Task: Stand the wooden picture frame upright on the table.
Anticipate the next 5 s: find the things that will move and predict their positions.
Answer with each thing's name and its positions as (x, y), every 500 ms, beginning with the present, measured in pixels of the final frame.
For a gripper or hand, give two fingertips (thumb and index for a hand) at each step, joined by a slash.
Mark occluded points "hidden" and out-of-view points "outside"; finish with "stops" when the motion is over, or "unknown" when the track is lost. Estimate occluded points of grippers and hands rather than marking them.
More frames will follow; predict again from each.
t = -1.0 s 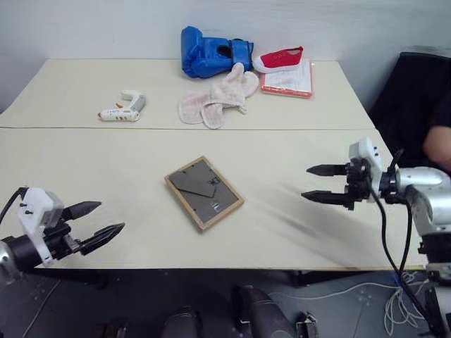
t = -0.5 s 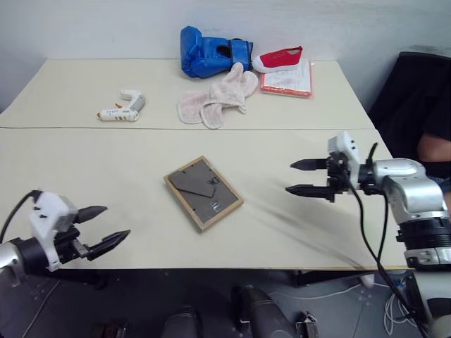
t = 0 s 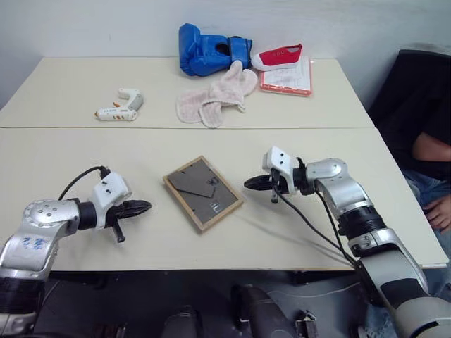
wooden picture frame: (204, 194) (203, 195) (205, 194) (206, 193) (207, 187) (212, 176) (217, 170) (218, 168) (217, 162) (204, 155) (209, 152)
left gripper: (151, 204)/(151, 206) (165, 193)/(167, 196) (168, 206)/(172, 209) (195, 210)/(200, 210) (203, 210)/(208, 208) (206, 204)/(211, 202) (210, 199)/(215, 197) (209, 197)/(214, 195) (211, 193)/(215, 191) (206, 191)/(211, 189) (140, 175)/(155, 192)
right gripper: (245, 183)/(244, 185) (234, 197)/(234, 198) (237, 198)/(237, 201) (233, 200)/(233, 202) (231, 198)/(231, 200) (234, 163)/(230, 185) (240, 148)/(235, 181) (265, 145)/(261, 182) (241, 139)/(245, 161) (224, 140)/(227, 144) (230, 138)/(232, 142)
hand on the left: outside outside outside outside outside outside outside (450, 206)/(449, 223) (444, 204)/(441, 217) (432, 201)/(432, 215) (427, 192)/(426, 205)
hand on the right: (424, 208)/(426, 218) (423, 207)/(427, 217) (422, 208)/(427, 218) (430, 215)/(435, 225) (428, 213)/(432, 223) (426, 211)/(430, 222) outside outside outside outside outside

